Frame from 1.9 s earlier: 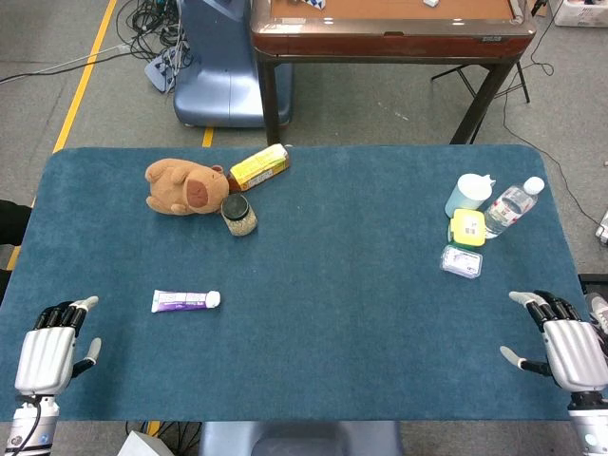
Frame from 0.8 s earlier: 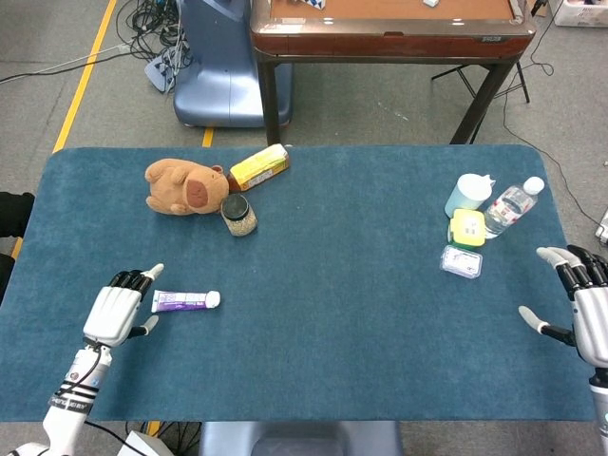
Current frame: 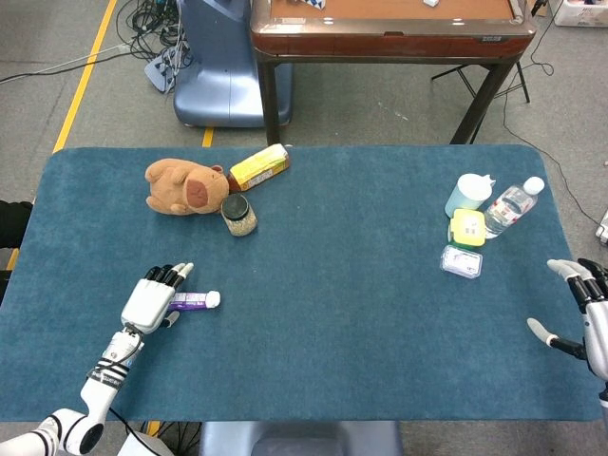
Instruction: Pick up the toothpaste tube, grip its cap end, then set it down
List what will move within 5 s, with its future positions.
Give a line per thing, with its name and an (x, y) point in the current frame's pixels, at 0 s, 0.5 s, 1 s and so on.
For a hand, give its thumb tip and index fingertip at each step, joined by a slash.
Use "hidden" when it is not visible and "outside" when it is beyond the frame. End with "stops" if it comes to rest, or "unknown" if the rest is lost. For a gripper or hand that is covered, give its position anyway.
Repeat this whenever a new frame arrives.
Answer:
purple and white toothpaste tube: (186, 301) (185, 294) (185, 294) (185, 294) (189, 294) (199, 294) (229, 300) (263, 300) (272, 300) (268, 298) (265, 296)
left robot hand: (178, 313)/(192, 265) (174, 301)/(187, 254) (178, 304)/(188, 276) (179, 304)/(185, 283) (179, 302)/(179, 288) (192, 302)/(189, 289) (224, 307)/(220, 294) (258, 307)/(255, 294) (267, 308)/(263, 295) (262, 306)/(258, 294) (258, 305)/(253, 292)
right robot hand: (529, 320)/(548, 263) (529, 321)/(548, 264) (529, 322)/(549, 265) (534, 324)/(556, 268) (530, 325)/(550, 268) (476, 326)/(477, 269) (392, 336)/(367, 285) (332, 332)/(300, 293) (322, 333)/(294, 298) (329, 330)/(301, 294) (330, 329)/(304, 290)

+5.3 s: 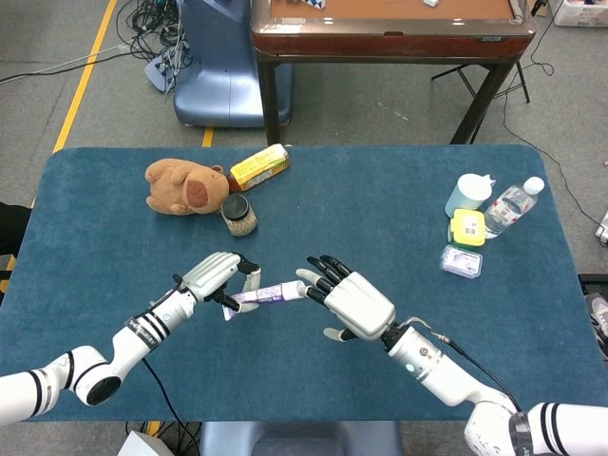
purple and white toothpaste tube: (264, 295) (265, 292) (272, 292) (274, 288) (270, 287) (269, 286) (268, 284) (265, 281) (255, 280) (242, 288) (238, 289)
left robot hand: (257, 305)/(252, 292) (258, 303)/(251, 289) (265, 303)/(257, 289) (269, 299)/(260, 285) (269, 296)/(260, 283) (268, 294)/(259, 281) (266, 292)/(257, 280) (262, 288)/(254, 277) (252, 288)/(243, 277) (237, 295)/(235, 282) (223, 295)/(235, 269)
right robot hand: (325, 332)/(300, 289) (315, 332)/(291, 263) (283, 321)/(270, 244) (264, 311)/(255, 235) (255, 307)/(247, 233) (252, 306)/(245, 231) (252, 308)/(243, 231) (259, 308)/(249, 229) (280, 309)/(269, 225) (326, 296)/(318, 213) (360, 293)/(357, 214)

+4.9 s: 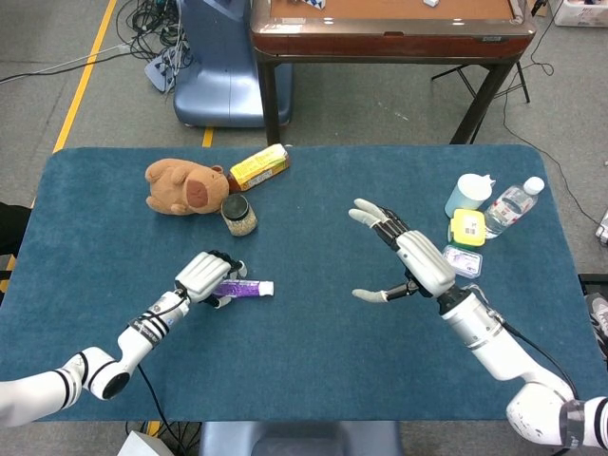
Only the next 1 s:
left robot hand: (230, 298)/(242, 276) (195, 280)/(207, 238) (126, 295)/(126, 252)
right robot hand: (353, 293)/(350, 213) (388, 294)/(387, 218) (460, 309)/(469, 239)

